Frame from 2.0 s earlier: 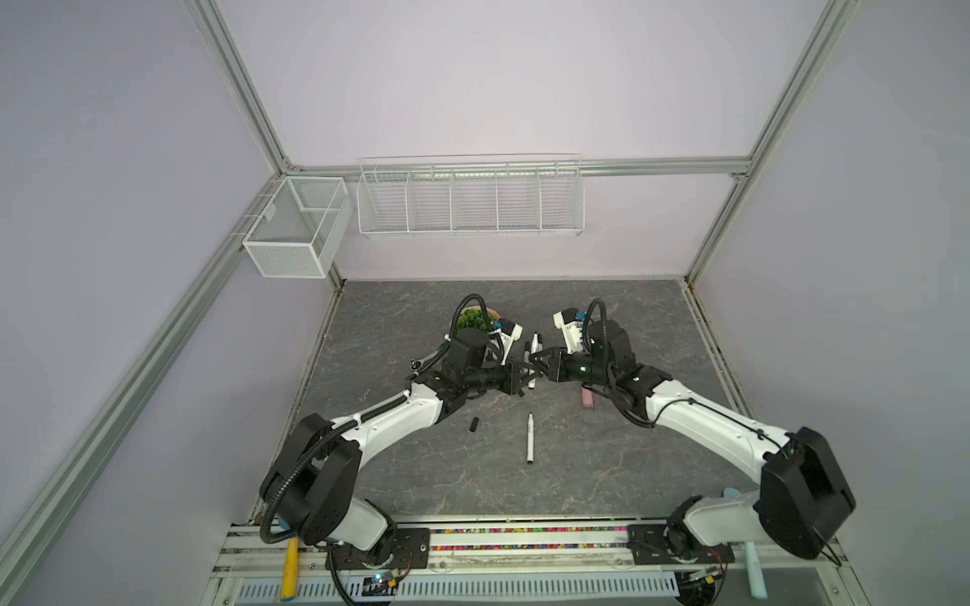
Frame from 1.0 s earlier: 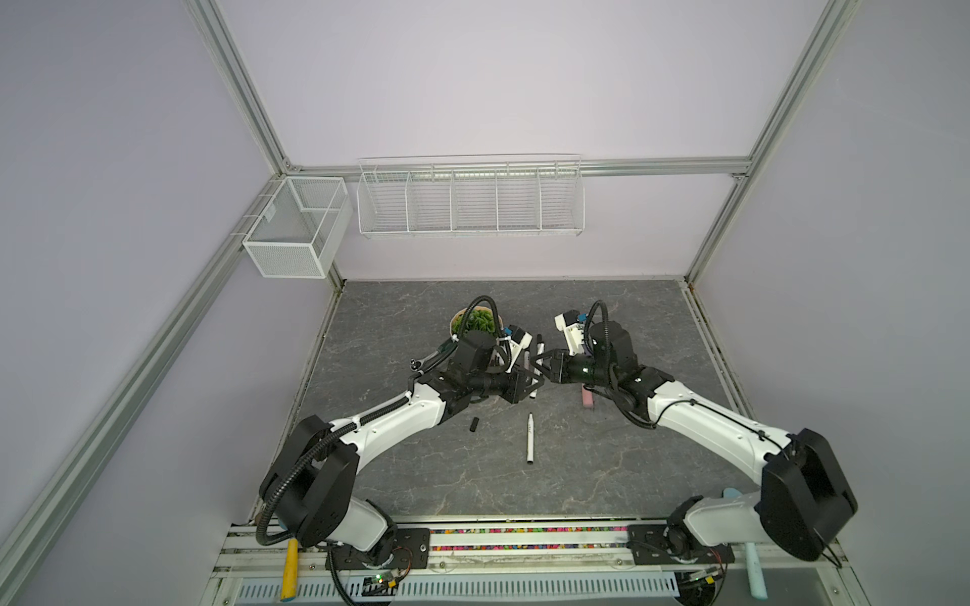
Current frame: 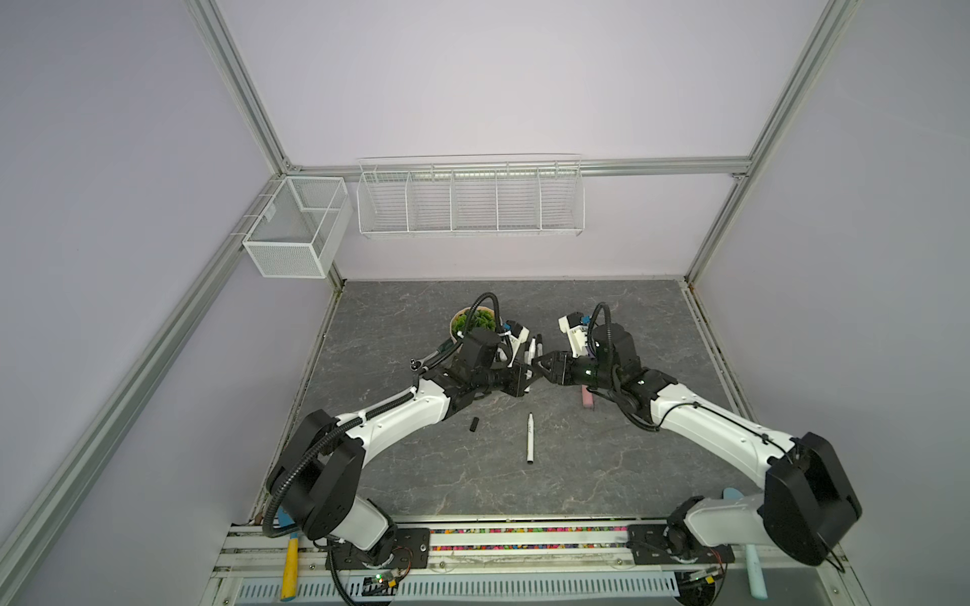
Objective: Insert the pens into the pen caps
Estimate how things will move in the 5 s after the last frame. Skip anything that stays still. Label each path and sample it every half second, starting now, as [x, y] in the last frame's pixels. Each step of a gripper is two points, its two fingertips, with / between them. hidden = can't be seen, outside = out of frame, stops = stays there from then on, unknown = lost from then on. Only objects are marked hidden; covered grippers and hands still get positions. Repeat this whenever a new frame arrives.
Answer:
left gripper: [532, 373]/[530, 383] [495, 377]/[492, 389] [482, 380]/[478, 392] stops
right gripper: [535, 359]/[537, 367] [517, 388]/[525, 398] [504, 389]/[512, 400] [503, 385]/[510, 397] [507, 383]/[514, 394] [512, 380]/[520, 390] [519, 377]/[527, 387] [524, 375]/[533, 386] [523, 382]/[530, 392] [512, 387]/[521, 397] [503, 376]/[512, 385]

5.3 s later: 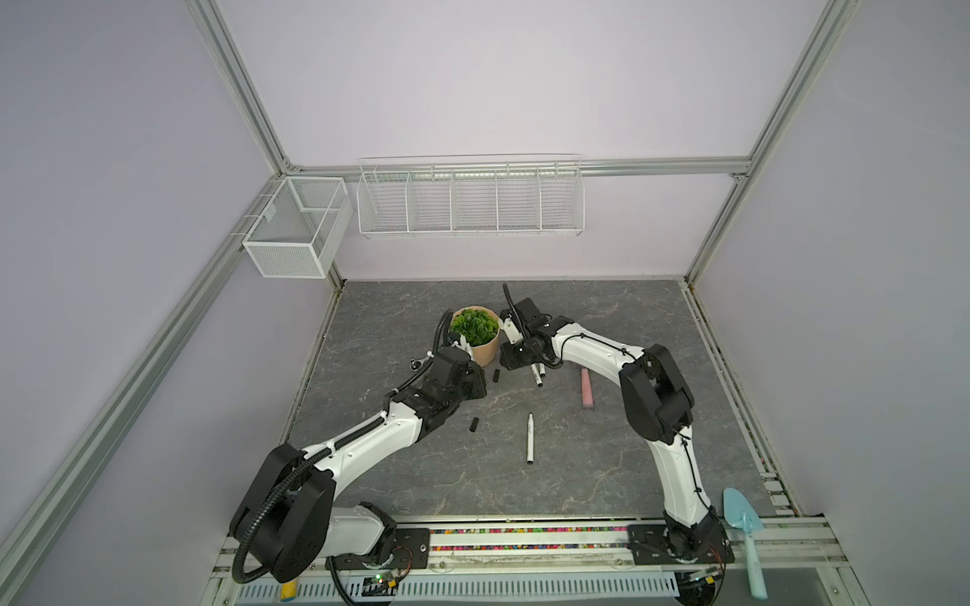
black pen cap: [474, 424] [474, 424] [474, 424] [472, 424] [459, 422] [445, 419] [435, 414] hidden hidden [388, 385] [383, 381]
black pen cap: [496, 374] [482, 374] [474, 374] hidden hidden hidden hidden [474, 374] stops
left gripper: [483, 383]/[479, 395] [473, 386]/[468, 398] [455, 387]/[448, 398] [446, 386]/[440, 398] [443, 386]/[437, 398] [435, 388]/[429, 400] [425, 391]/[419, 404] [436, 389]/[429, 402] [423, 391]/[415, 403] [392, 382]/[383, 396] [390, 365]/[380, 380]
right gripper: [500, 362]/[508, 370] [494, 371]/[503, 380] [483, 404]/[494, 413] [469, 433]/[480, 442] [459, 426]/[470, 435] [459, 417]/[471, 427] [478, 408]/[490, 418] [490, 399]/[500, 410] [491, 400]/[503, 411] [497, 403]/[509, 414] [509, 403]/[520, 414]

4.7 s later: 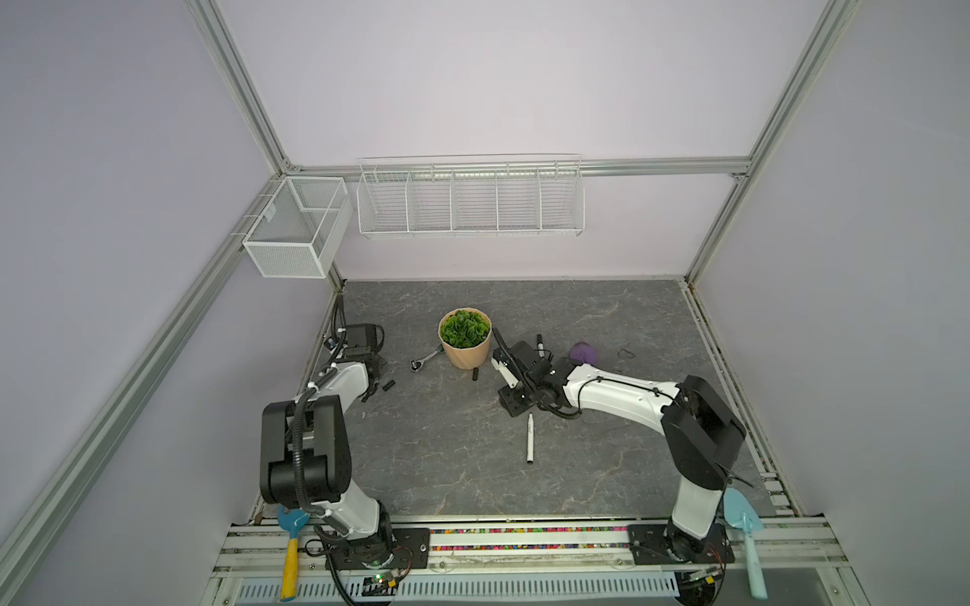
black pen cap: [388, 385] [390, 387] [421, 412] [453, 438] [433, 436] [420, 420] [425, 400] [430, 396] [432, 397] hidden hidden
white marker pen: hidden hidden hidden [409, 390] [390, 400] [393, 414] [406, 404] [400, 395] [392, 396] stops
left gripper: [379, 377]/[370, 392] [398, 366]/[388, 381] [420, 380]/[412, 394] [424, 388]/[418, 402] [405, 398]/[399, 412] [411, 411]/[404, 425] [421, 400]/[415, 415] [416, 393]/[409, 407] [409, 394]/[402, 407] stops
right gripper: [500, 405]/[512, 415] [509, 404]/[520, 415] [503, 408]/[515, 420] [477, 432]/[493, 443] [462, 447]/[480, 458] [464, 434]/[482, 446] [469, 423]/[485, 434] [449, 408]/[466, 419] [434, 401]/[453, 414] [428, 400]/[448, 412] [424, 399]/[443, 410]

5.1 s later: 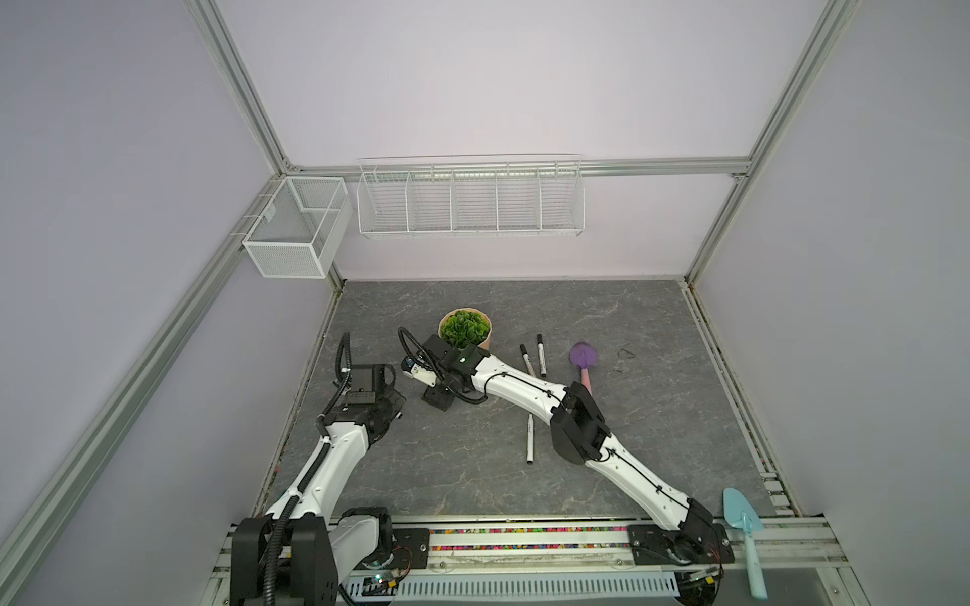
small potted green plant: [465, 336] [465, 336] [466, 335] [467, 335] [467, 335] [460, 332] [458, 330] [458, 329] [456, 328] [447, 325] [443, 324]
right gripper: [423, 398]/[441, 409] [424, 397]/[442, 407] [457, 401]/[470, 410] [493, 397]/[501, 408] [494, 396]/[505, 409] [484, 386]/[498, 398] [482, 381]/[498, 393] [486, 377]/[501, 388] [488, 376]/[502, 388] [478, 368]/[493, 378] [478, 369]/[494, 380]

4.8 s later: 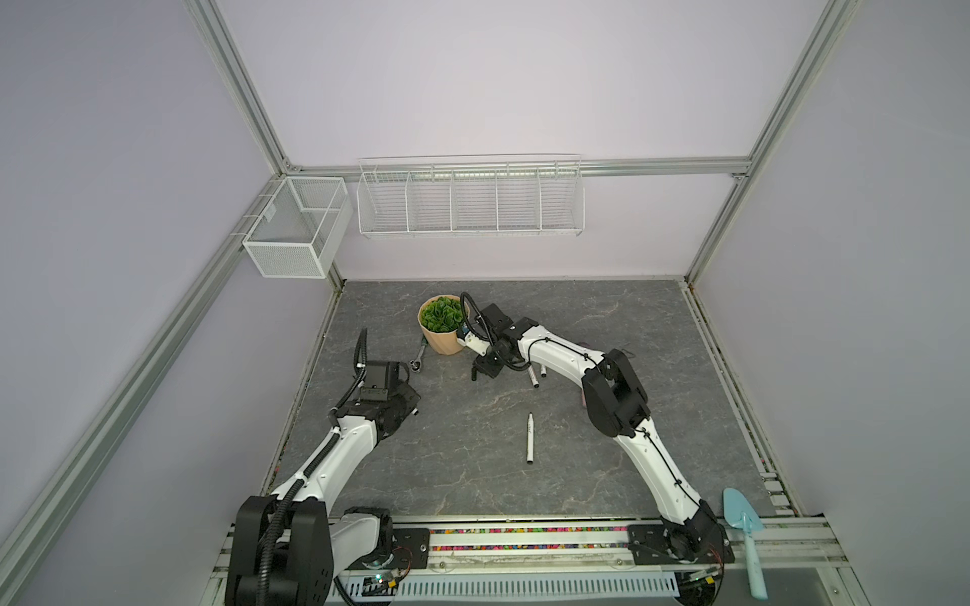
black pen cap: [474, 374] [462, 374] [448, 378] [432, 382] [417, 389] [399, 398] hidden hidden hidden hidden hidden
white marker pen: [400, 395] [400, 395] [403, 395] [405, 394] [403, 394] [377, 386] [390, 391] [401, 388] [400, 380] [400, 380] [412, 377]
left gripper: [420, 397]/[412, 409] [420, 397]/[412, 409] [422, 396]/[414, 408] [423, 395]/[415, 408] [421, 395]/[414, 408] [396, 382]/[388, 397] [405, 386]/[399, 401] [418, 383]/[410, 398] [415, 376]/[409, 391] [415, 376]/[409, 391] [426, 374]/[420, 389]
right gripper: [476, 367]/[491, 377] [483, 374]/[499, 385] [474, 368]/[489, 378] [465, 364]/[479, 374] [465, 365]/[482, 376] [477, 355]/[497, 368] [485, 348]/[505, 365] [471, 368]/[490, 380] [467, 370]/[483, 380] [464, 370]/[482, 380] [473, 373]/[488, 382]

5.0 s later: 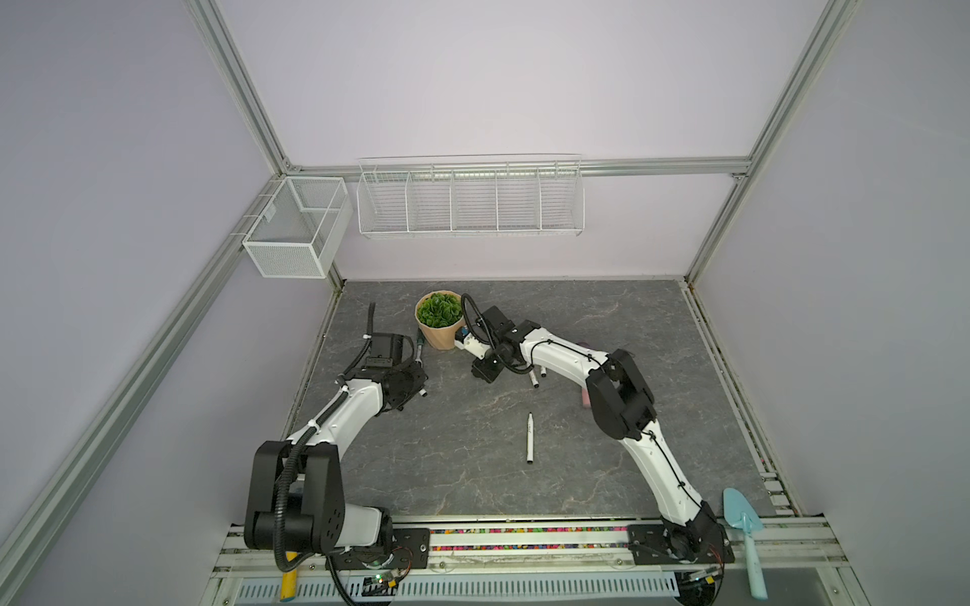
black pen cap: hidden [521, 317] [512, 323] [501, 332] [497, 333] [498, 333] [497, 334] [496, 335] [497, 336] stops
white marker pen: [412, 377] [470, 372] [489, 372] [498, 373] [500, 373] [499, 373] [500, 373] [500, 373] [500, 373] [501, 371] [505, 366]
left gripper: [426, 374]/[420, 389] [480, 377]/[475, 388] [498, 378]/[493, 388] [507, 379]/[500, 389] [509, 379]/[502, 389] [509, 379]/[502, 389] [509, 379]/[502, 389] [509, 379]/[502, 389] [509, 376]/[502, 388] [512, 375]/[504, 385] [515, 369]/[507, 380]
right gripper: [473, 373]/[488, 382] [512, 322]/[516, 331] [511, 319]/[512, 328] [499, 327]/[501, 336] [496, 329]/[497, 338] [497, 329]/[498, 338] [495, 330]/[497, 339] [494, 330]/[496, 339] [495, 331]/[497, 339] stops

